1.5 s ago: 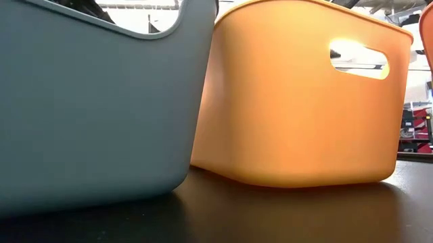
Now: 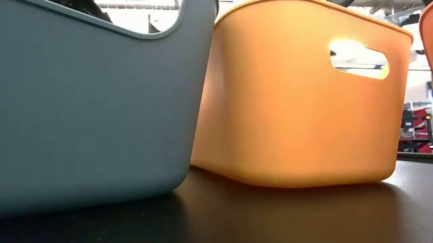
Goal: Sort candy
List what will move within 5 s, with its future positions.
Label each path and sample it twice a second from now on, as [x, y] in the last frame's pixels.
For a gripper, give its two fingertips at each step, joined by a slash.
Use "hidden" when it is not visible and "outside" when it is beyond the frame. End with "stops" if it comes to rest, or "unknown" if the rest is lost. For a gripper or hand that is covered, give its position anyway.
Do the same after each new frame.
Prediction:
right gripper: outside outside outside outside outside outside [365, 59]/[372, 61] outside outside outside [423, 50]/[432, 46]

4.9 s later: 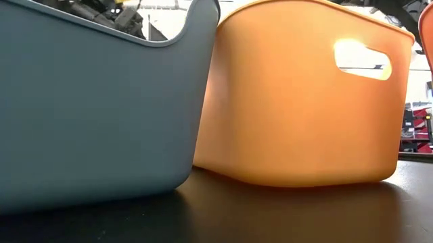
right gripper: [423, 49]/[432, 45] [425, 54]/[432, 50] [428, 59]/[432, 55] [429, 61]/[432, 57] [429, 61]/[432, 57] [429, 61]/[432, 57] outside outside outside outside outside

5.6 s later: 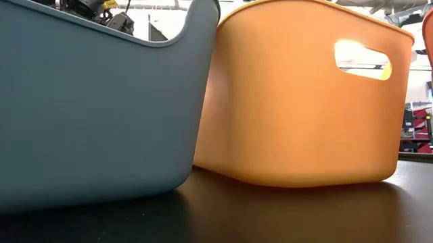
right gripper: outside outside outside outside [427, 56]/[432, 50] [430, 65]/[432, 59] [426, 55]/[432, 50] outside outside outside outside

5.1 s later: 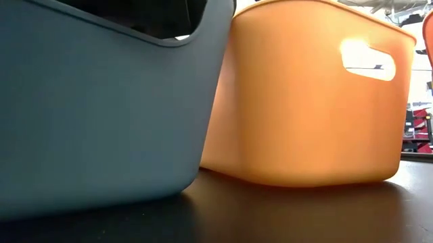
left gripper: [101, 115]/[149, 115] [101, 122]/[149, 122] outside outside outside outside outside [59, 88]/[96, 88] [104, 54]/[131, 56] [149, 20]/[167, 24] [147, 12]/[168, 20]

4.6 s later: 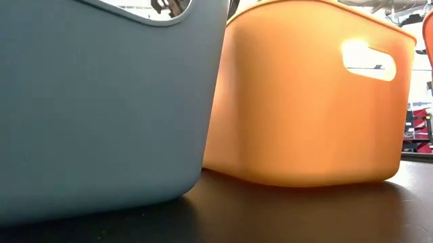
light orange plastic basket: [303, 95] [303, 95] [303, 95] [303, 95] [302, 95] [295, 96] stops
left gripper: [158, 14]/[175, 18] [144, 11]/[166, 21] [129, 15]/[156, 25] outside outside outside outside outside outside outside outside
right gripper: outside outside outside outside outside [423, 39]/[431, 37] outside outside outside [291, 78]/[325, 78] [291, 66]/[322, 66]

